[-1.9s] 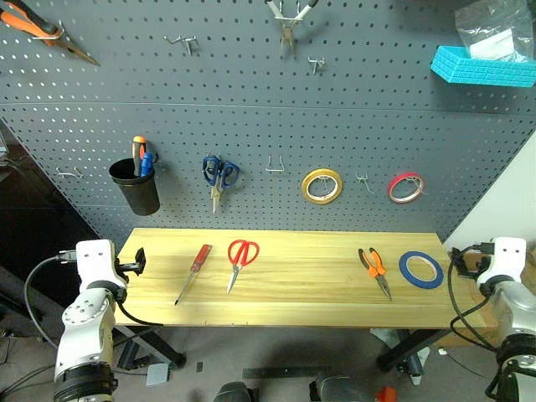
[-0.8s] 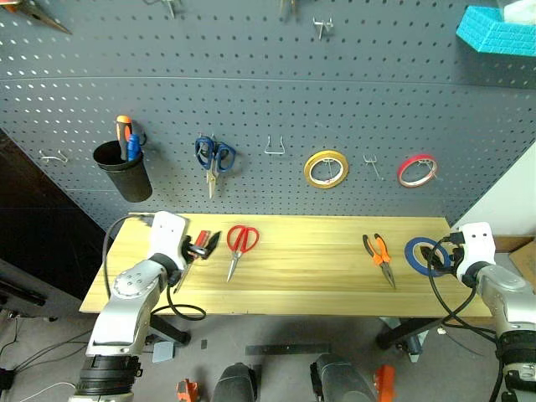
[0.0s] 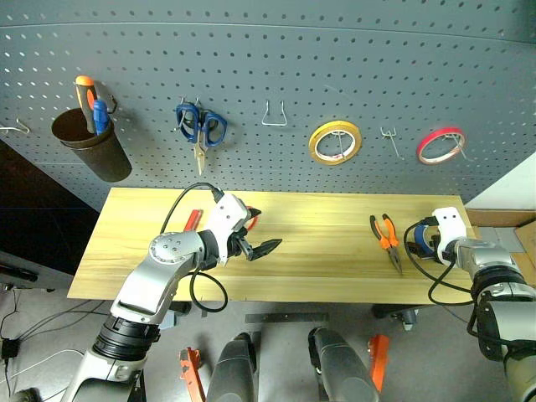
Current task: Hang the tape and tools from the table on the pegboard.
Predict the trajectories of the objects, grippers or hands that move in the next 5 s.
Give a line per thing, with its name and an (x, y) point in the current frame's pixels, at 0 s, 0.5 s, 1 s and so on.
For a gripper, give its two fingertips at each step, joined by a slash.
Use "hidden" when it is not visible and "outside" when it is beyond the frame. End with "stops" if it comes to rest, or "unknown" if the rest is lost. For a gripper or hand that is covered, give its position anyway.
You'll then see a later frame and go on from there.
blue tape roll: (436, 239) (434, 240) (421, 208) (409, 176) (399, 153) (380, 154) (376, 152) (384, 149) (380, 147) stops
orange and black pliers: (387, 240) (388, 242) (387, 240) (386, 239) (384, 237) (381, 236) (382, 237) (381, 235) (379, 234) (340, 227) (314, 144)
left gripper: (261, 212)/(282, 240) (263, 214)/(284, 242) (272, 207)/(292, 237) (280, 200)/(301, 231) (286, 194)/(306, 227) (286, 183)/(307, 216) (280, 184)/(299, 218) (274, 183)/(293, 218) (264, 179)/(285, 214) (241, 184)/(264, 214) (202, 168)/(231, 193)
right gripper: (408, 245)/(437, 243) (418, 248)/(430, 245) (405, 219)/(416, 218) (392, 191)/(401, 191) (381, 170)/(391, 172) (361, 227)/(396, 221) (366, 233)/(401, 231) (373, 235)/(390, 234) (374, 235)/(384, 234) (338, 232)/(348, 229) (308, 155)/(327, 152)

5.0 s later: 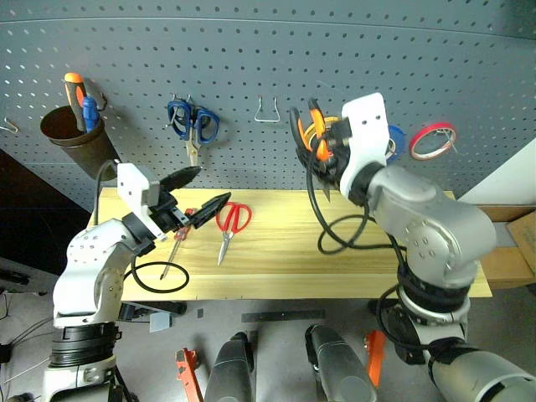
blue tape roll: (377, 149) (385, 156) (392, 160) (390, 161) (389, 162) (388, 163) (387, 163) (387, 163) (389, 163) (385, 162) (382, 162)
orange and black pliers: (314, 144) (277, 83) (256, 52) (263, 71) (276, 91) (290, 111) (288, 111) (286, 111) stops
red scissors: (230, 229) (235, 230) (238, 231) (239, 231) (242, 231) (245, 230) (244, 231) stops
red-handled screwdriver: (178, 240) (185, 240) (189, 240) (190, 240) (193, 239) (196, 238) (195, 238) stops
left gripper: (202, 168)/(231, 193) (197, 160)/(227, 186) (198, 155)/(229, 181) (204, 150)/(236, 177) (208, 150)/(239, 178) (210, 151)/(240, 179) (207, 180)/(239, 200) (204, 210)/(238, 222) (208, 233)/(242, 239) (219, 235)/(238, 239) (229, 237)/(235, 239)
right gripper: (308, 155)/(327, 152) (268, 98)/(291, 95) (246, 69)/(270, 66) (255, 87)/(273, 84) (268, 106)/(284, 103) (276, 126)/(301, 121) (272, 170)/(296, 158) (267, 215)/(292, 194) (263, 250)/(288, 222) (263, 247)/(289, 219) (263, 245)/(289, 217)

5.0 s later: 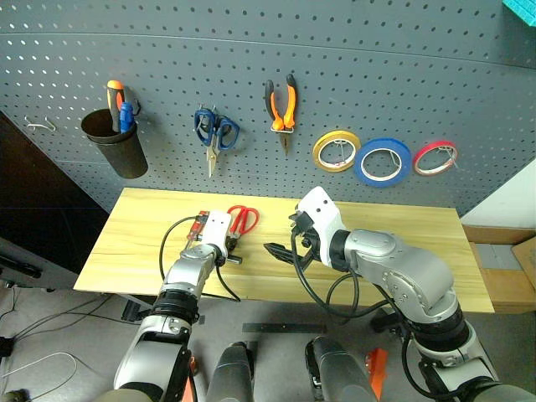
red scissors: (240, 230) (229, 219) (204, 180) (202, 152) (206, 153) (209, 145) (213, 141) (209, 139) stops
red-handled screwdriver: (191, 240) (189, 240) (193, 239) (191, 239) (192, 240) (191, 240) (192, 239) (189, 239) (189, 239) (160, 223) (108, 134)
left gripper: (229, 237)/(235, 239) (219, 229)/(226, 232) (192, 196)/(201, 199) (188, 168)/(197, 173) (192, 169)/(200, 173) (186, 179)/(210, 192) (159, 217)/(194, 223) (169, 229)/(201, 234) (183, 232)/(196, 235) (158, 215)/(170, 218) (100, 126)/(119, 131)
right gripper: (263, 245)/(289, 217) (268, 243)/(294, 215) (272, 221)/(300, 189) (268, 213)/(296, 180) (265, 214)/(293, 181) (263, 217)/(290, 183) (258, 225)/(284, 203) (250, 229)/(272, 209) (249, 230)/(270, 209) (241, 226)/(268, 193) (231, 218)/(257, 177)

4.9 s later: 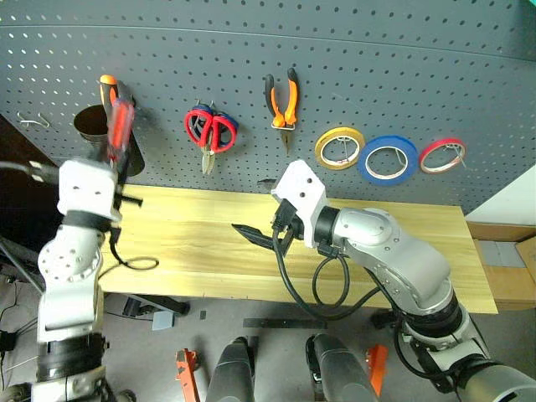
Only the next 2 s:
red-handled screwdriver: (115, 147) (81, 84) (71, 66) hidden hidden
left gripper: (108, 141)/(126, 147) (68, 68)/(91, 71) (58, 54)/(80, 56) (31, 35)/(83, 38) (12, 0)/(94, 0)
right gripper: (231, 224)/(257, 182) (229, 197)/(259, 157) (222, 179)/(256, 140) (223, 175)/(256, 134) (236, 172)/(270, 131)

